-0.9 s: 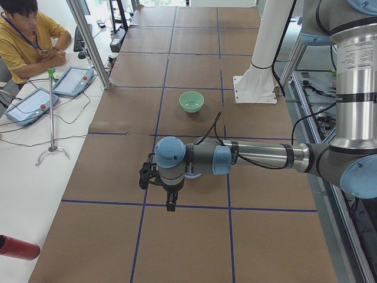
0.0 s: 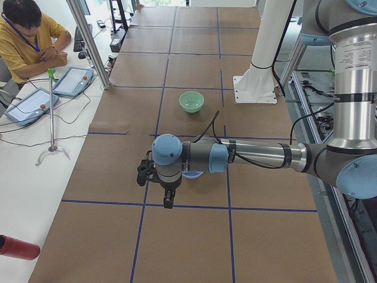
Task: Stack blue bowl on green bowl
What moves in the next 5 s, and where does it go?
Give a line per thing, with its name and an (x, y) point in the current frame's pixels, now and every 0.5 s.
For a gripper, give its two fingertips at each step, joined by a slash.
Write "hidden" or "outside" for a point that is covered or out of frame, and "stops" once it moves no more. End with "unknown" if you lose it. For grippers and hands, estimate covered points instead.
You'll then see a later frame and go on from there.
blue bowl: (190, 167) (190, 167) (190, 167) (190, 167) (189, 164) (188, 159) (188, 138) (189, 114) (190, 90) (188, 94) (187, 97)
robot gripper: (168, 208)/(169, 204) (172, 197)/(173, 193) (177, 188)/(177, 184) (182, 186)/(183, 181) (185, 181)/(186, 176) (185, 174)/(186, 170) (188, 150)/(188, 147) (192, 124)/(191, 121) (196, 98)/(194, 96) (194, 101)/(193, 99) (192, 105)/(191, 103)

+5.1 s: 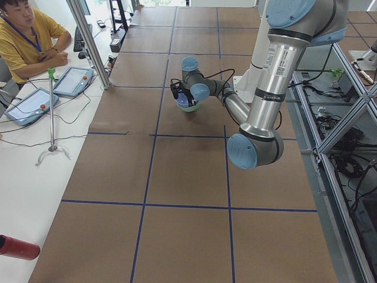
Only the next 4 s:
robot gripper: (192, 106)/(191, 104) (194, 108)/(193, 105) (197, 110)/(196, 106) (185, 128)/(186, 125) (174, 146)/(176, 144) (171, 172)/(174, 169) (171, 200)/(174, 197) (171, 217)/(174, 213) (171, 217)/(174, 214)

